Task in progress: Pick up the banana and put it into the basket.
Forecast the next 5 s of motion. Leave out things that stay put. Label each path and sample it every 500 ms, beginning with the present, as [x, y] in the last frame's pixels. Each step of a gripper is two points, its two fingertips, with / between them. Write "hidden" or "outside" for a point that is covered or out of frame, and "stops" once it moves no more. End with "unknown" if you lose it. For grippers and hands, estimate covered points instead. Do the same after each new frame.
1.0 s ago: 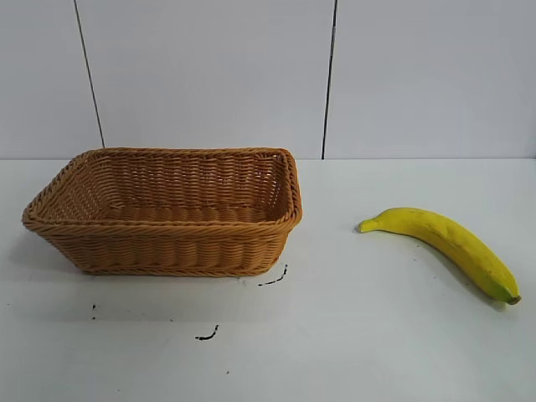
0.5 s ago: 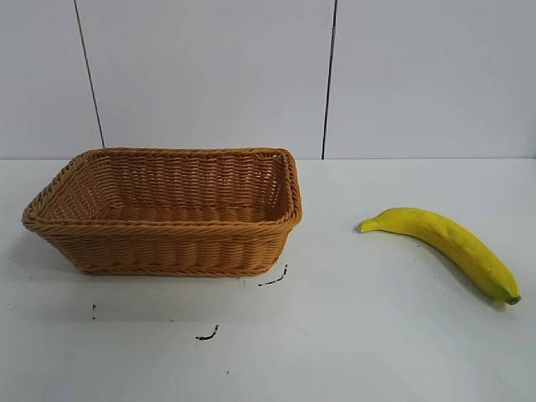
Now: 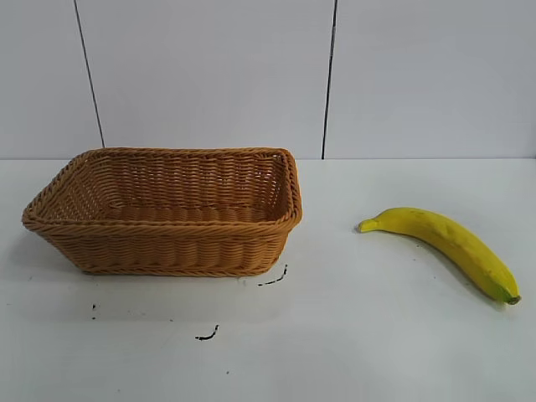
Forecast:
yellow banana: [450, 243] [450, 243] [450, 243] [450, 243] [450, 243] [450, 243] [449, 243] [447, 244] [433, 213] [379, 139] [321, 75]
robot's right gripper: outside outside [499, 120]/outside [478, 124]/[519, 115] [464, 155]/[505, 143] [437, 226]/[474, 215] [431, 245]/[469, 235] [438, 252]/[464, 246] [451, 218]/[469, 214] [427, 115]/[445, 111] [315, 86]/[330, 78]

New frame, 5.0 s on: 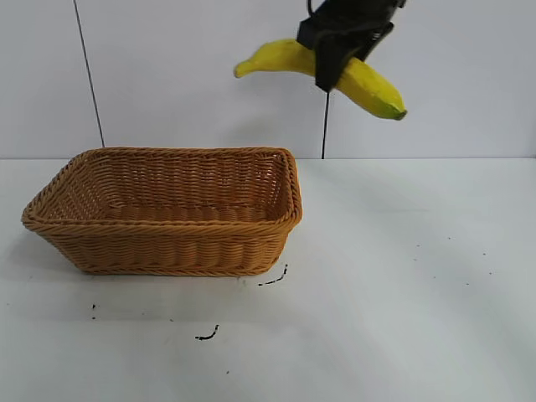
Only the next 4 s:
yellow banana: [329, 70] [230, 127] [186, 187] [192, 203] [195, 214] stops
robot's right gripper: [326, 87]/[341, 79] [208, 122]/[220, 109] [194, 198]/[204, 184] [179, 195]/[204, 167] [226, 112]/[267, 102] [392, 100]/[434, 96] [429, 98]/[473, 98] [476, 116]/[530, 119] outside

